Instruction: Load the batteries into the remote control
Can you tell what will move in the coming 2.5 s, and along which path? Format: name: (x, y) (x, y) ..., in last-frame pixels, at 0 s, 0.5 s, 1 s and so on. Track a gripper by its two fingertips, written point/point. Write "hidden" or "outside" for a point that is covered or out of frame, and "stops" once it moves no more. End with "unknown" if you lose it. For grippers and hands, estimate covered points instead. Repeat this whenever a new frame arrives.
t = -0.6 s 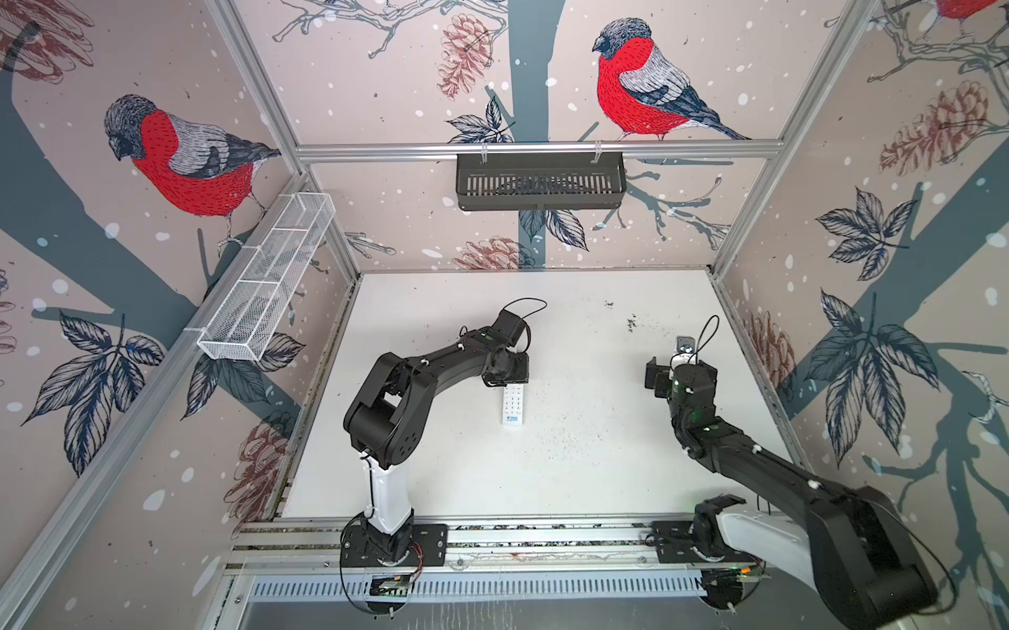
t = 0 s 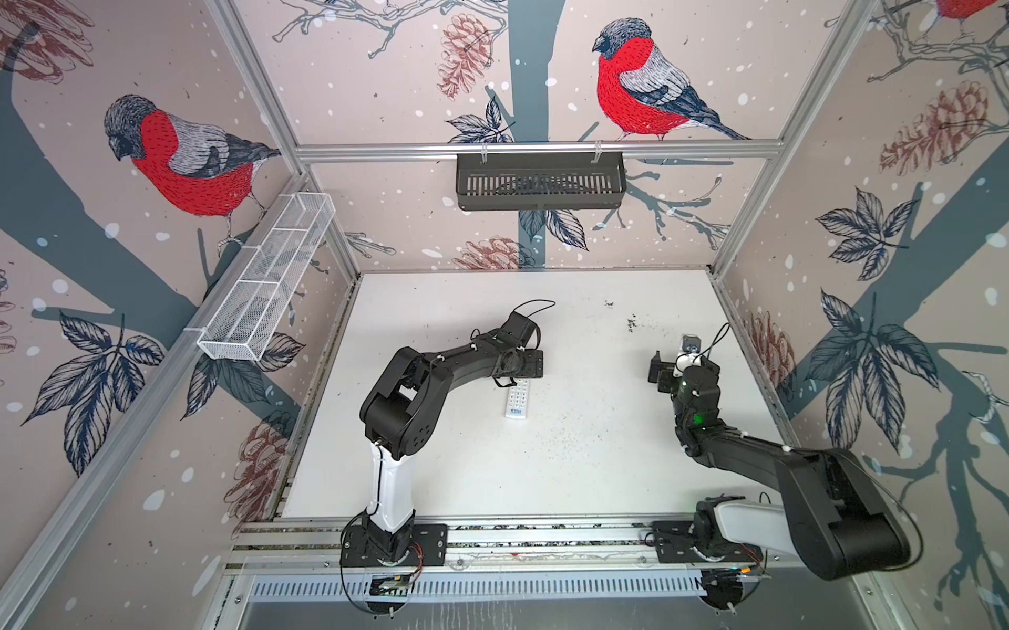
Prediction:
robot's left gripper: (509, 368)/(539, 367) (455, 353)/(493, 349) (376, 374)/(415, 359) (376, 369)/(416, 357) (377, 364)/(416, 354) (380, 360)/(420, 352)

